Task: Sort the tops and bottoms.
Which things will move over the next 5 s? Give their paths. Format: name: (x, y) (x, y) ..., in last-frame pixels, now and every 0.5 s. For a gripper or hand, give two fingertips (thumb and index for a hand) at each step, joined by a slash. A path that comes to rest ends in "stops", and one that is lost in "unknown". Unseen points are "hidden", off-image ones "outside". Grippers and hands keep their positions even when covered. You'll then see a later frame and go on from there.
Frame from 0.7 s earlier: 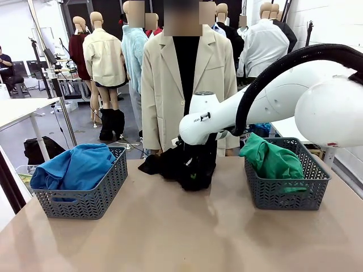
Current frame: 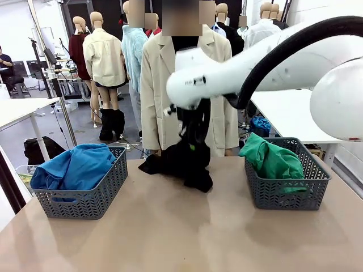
black garment: (179, 164) (179, 141) (179, 117) (175, 109) (171, 109) (171, 109) (171, 109) (172, 109) (173, 107) (204, 91) (256, 64)
human hand on the left: (159, 160)/(155, 168) (159, 161)/(155, 168) (159, 161)/(155, 168) (159, 161)/(155, 168) (158, 161)/(155, 168) (156, 161)/(152, 169) (152, 162)/(149, 169) (150, 162)/(146, 170) (151, 162)/(147, 169) (153, 161)/(149, 169) (156, 161)/(152, 168)
human hand on the right: (226, 159)/(230, 166) (226, 159)/(229, 166) (225, 159)/(229, 166) (226, 159)/(230, 166) (247, 145)/(252, 150) (278, 120)/(284, 123) (280, 112)/(286, 116) (280, 106)/(288, 110) (279, 106)/(286, 110) outside outside
robot's right gripper: (195, 151)/(193, 153) (186, 100)/(184, 101) (186, 61)/(184, 63) (176, 44)/(174, 46) (176, 46)/(174, 47) (176, 46)/(174, 47) (176, 46)/(174, 47) (176, 46)/(174, 47) (176, 46)/(174, 47) outside outside

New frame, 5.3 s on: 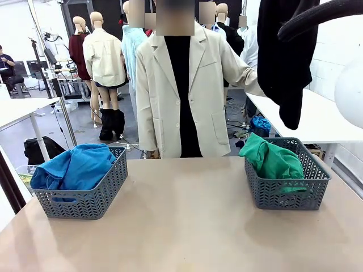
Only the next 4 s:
black garment: (286, 48) (297, 74) (307, 100) (296, 141) (293, 153) (292, 154) (296, 156) (300, 159) (300, 159)
robot's right gripper: outside outside (330, 45)/(326, 47) (303, 118)/(300, 118) (287, 132)/(283, 133) (294, 136)/(290, 136) (297, 112)/(277, 113) (296, 88)/(266, 90) (299, 93)/(269, 95)

